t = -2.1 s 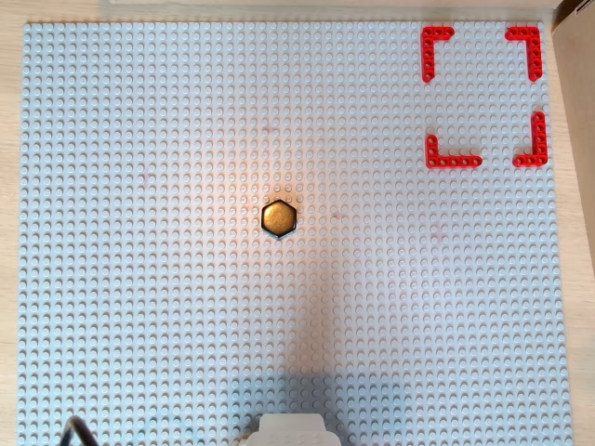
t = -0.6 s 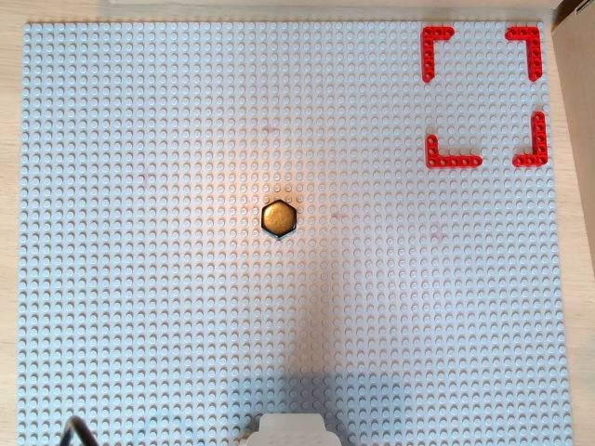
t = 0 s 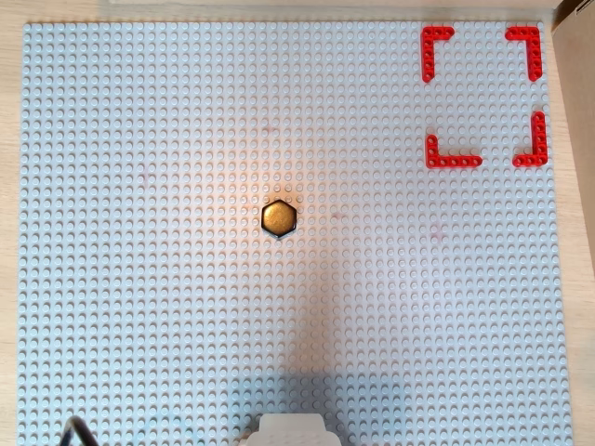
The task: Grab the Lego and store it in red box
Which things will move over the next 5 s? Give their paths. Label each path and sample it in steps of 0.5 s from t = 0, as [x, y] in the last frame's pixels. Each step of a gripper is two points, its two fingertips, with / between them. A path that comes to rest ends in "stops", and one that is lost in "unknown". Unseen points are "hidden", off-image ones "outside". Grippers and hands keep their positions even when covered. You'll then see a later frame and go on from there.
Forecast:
white robot gripper: outside outside outside outside [231, 308]/[249, 304] [235, 293]/[256, 287] [241, 268]/[268, 258] [248, 242]/[279, 230] [247, 238]/[285, 224] [244, 239]/[289, 224] [244, 237]/[290, 223]

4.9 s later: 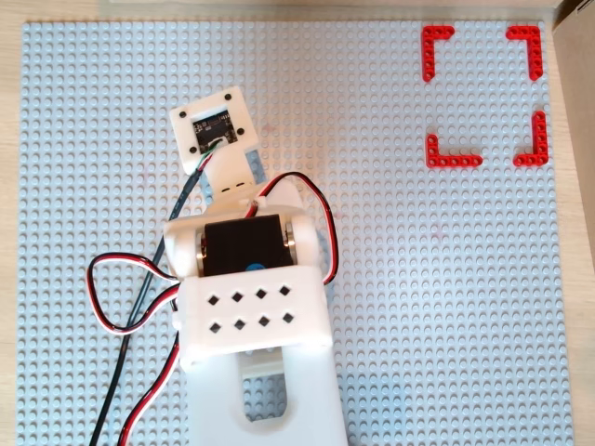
white robot gripper: [243, 238]/[288, 223] [252, 234]/[297, 221] [261, 230]/[305, 219] [270, 227]/[313, 217] [256, 225]/[299, 215] [242, 224]/[284, 213] [237, 221]/[275, 211] [244, 213]/[279, 206] [281, 183]/[322, 180] [349, 150]/[392, 155] [462, 115]/[502, 130]

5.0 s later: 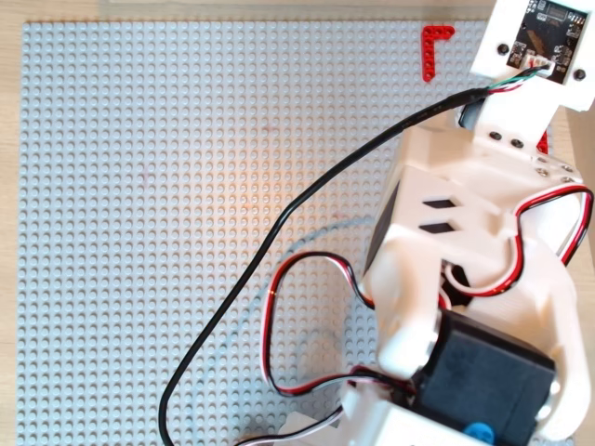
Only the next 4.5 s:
black hexagonal Lego piece: [482, 117] [491, 107] [500, 98] [509, 88] hidden hidden [522, 96] stops
white robot gripper: [462, 115]/[502, 130] [471, 106]/[510, 120] [480, 96]/[518, 111] [489, 86]/[525, 101] [496, 93]/[537, 111] [433, 188]/[472, 201] [324, 343]/[356, 347] outside outside outside

